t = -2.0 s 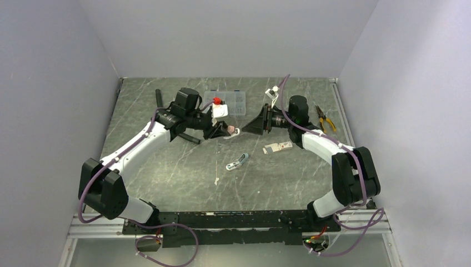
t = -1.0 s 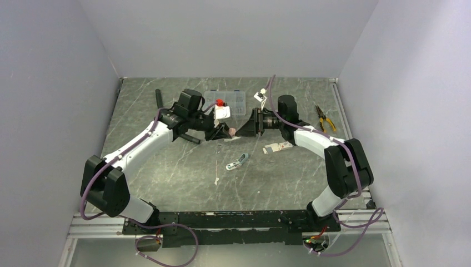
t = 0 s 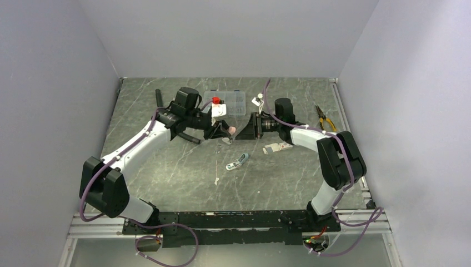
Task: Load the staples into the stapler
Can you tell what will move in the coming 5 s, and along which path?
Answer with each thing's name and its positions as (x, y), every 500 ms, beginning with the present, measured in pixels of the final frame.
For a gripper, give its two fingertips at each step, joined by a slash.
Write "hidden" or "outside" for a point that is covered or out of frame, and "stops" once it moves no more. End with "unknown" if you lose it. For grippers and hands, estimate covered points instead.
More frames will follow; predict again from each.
pink mini stapler: (230, 136) (228, 142) (230, 146) (229, 149) (228, 153) stops
robot's left gripper: (230, 131)/(230, 135) (229, 139)/(229, 142) (230, 143)/(231, 146) (227, 146)/(228, 151) (225, 146)/(228, 155) (221, 129)/(225, 141) (211, 121)/(217, 132) stops
robot's right gripper: (236, 138)/(238, 136) (249, 132)/(253, 129) (252, 132)/(256, 129) (253, 132)/(257, 129) (254, 133)/(258, 130) (261, 140)/(266, 136) (271, 146)/(275, 143) (270, 150)/(273, 147) (269, 149)/(272, 147) (272, 147)/(274, 145) (266, 149)/(270, 147)

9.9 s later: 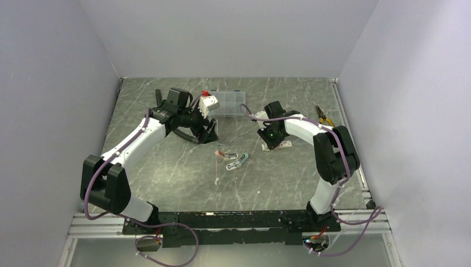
robot's left gripper: (210, 125)/(218, 139) (210, 125)/(218, 139) (210, 125)/(218, 139) (210, 125)/(218, 139) (210, 125)/(218, 139) (223, 122)/(229, 132) (245, 127)/(249, 126) (249, 127)/(252, 124) (251, 128)/(254, 126) stops
robot's right gripper: (270, 148)/(273, 146) (268, 147)/(271, 144) (268, 147)/(271, 145) (269, 147)/(270, 146) (270, 142)/(271, 141) (264, 130)/(265, 129) (253, 129)/(254, 127) stops

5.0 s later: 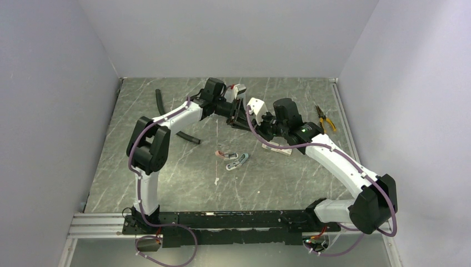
robot's left gripper: (252, 130)/(254, 128) (254, 130)/(254, 130) (253, 131)/(254, 130) (249, 130)/(249, 130) (236, 142)/(236, 143) (232, 146)/(232, 147) (232, 152)/(232, 153) stops
robot's right gripper: (254, 130)/(255, 129) (255, 131)/(256, 130) (257, 133)/(257, 132) (259, 136)/(260, 135) (263, 137)/(264, 136) (266, 136)/(267, 135) (271, 133)/(272, 132) stops

